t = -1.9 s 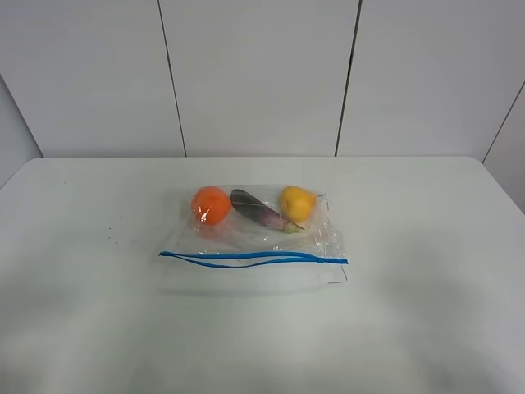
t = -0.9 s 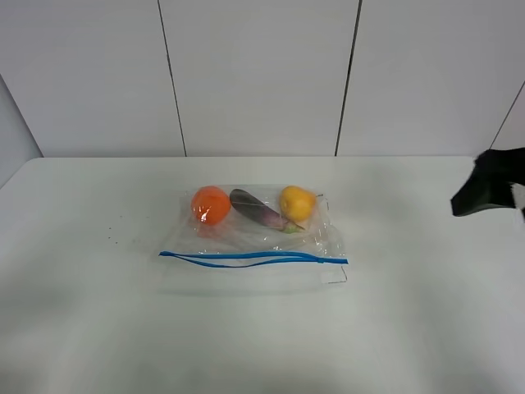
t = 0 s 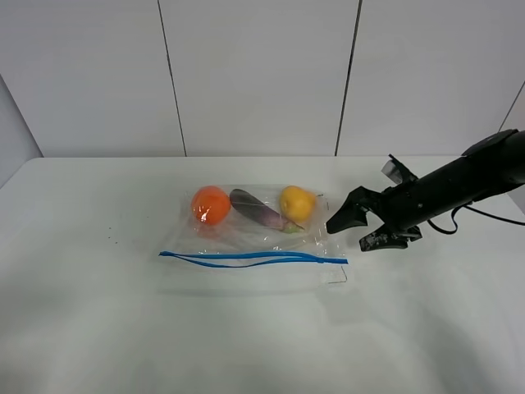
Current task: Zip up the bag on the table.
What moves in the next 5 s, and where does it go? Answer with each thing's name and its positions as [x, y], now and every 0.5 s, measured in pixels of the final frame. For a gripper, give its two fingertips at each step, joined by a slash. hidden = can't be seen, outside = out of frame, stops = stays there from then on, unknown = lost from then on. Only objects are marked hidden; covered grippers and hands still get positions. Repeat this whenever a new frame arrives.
clear zip bag with blue zipper, holding produce: [254, 227] [254, 227] [254, 227] [254, 227] [251, 222] [245, 210] stops
left gripper: outside outside outside outside outside outside outside outside outside [175, 178]/[139, 193] [240, 209]/[199, 228]
right gripper: [328, 231]/[362, 249] [316, 239]/[343, 256] [317, 244]/[332, 256] [321, 249]/[327, 255] [315, 240]/[318, 247] [309, 216]/[311, 224] [308, 211]/[310, 220] stops

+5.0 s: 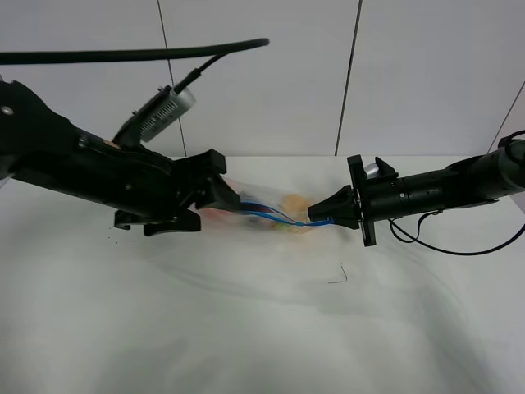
left gripper: [240, 209]/[199, 228] [276, 224]/[246, 258] [302, 213]/[280, 253] [311, 212]/[294, 249] [309, 217]/[298, 247] [307, 219]/[301, 242] [306, 223]/[302, 235] [304, 225]/[302, 231] [284, 218]/[282, 223] [229, 206]/[227, 211] [175, 199]/[173, 203]

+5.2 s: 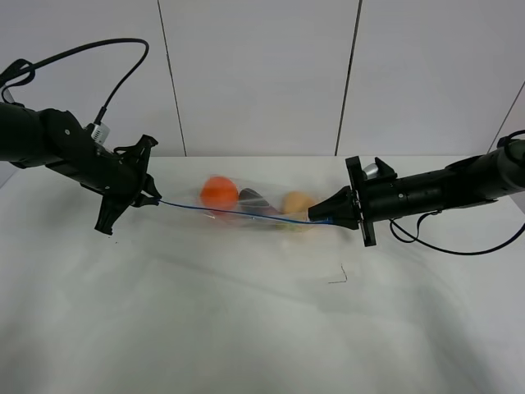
left gripper: [162, 199]/[159, 203] [156, 199]/[153, 205] [150, 186]/[130, 213] [121, 186]/[87, 193] [108, 205]/[67, 202] [81, 233]/[32, 232] [47, 238]/[0, 236] outside outside outside outside
right gripper: [308, 212]/[310, 220] [305, 212]/[307, 219] [308, 214]/[310, 222] [308, 215]/[310, 224] [309, 216]/[311, 224] [309, 217]/[312, 225] [310, 220]/[313, 228] [310, 221]/[313, 230] stops

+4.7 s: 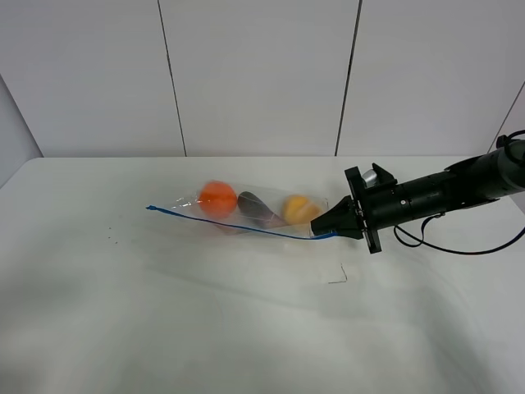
clear zip bag with blue zipper, holding produce: [247, 213] [247, 213] [249, 233] [249, 238] stops
right gripper: [311, 224]/[313, 232] [311, 225]/[313, 233] [317, 206]/[342, 231] [375, 176]/[424, 182] [410, 187]/[471, 187] [455, 246]/[505, 246] [495, 309]/[523, 310] outside outside outside outside

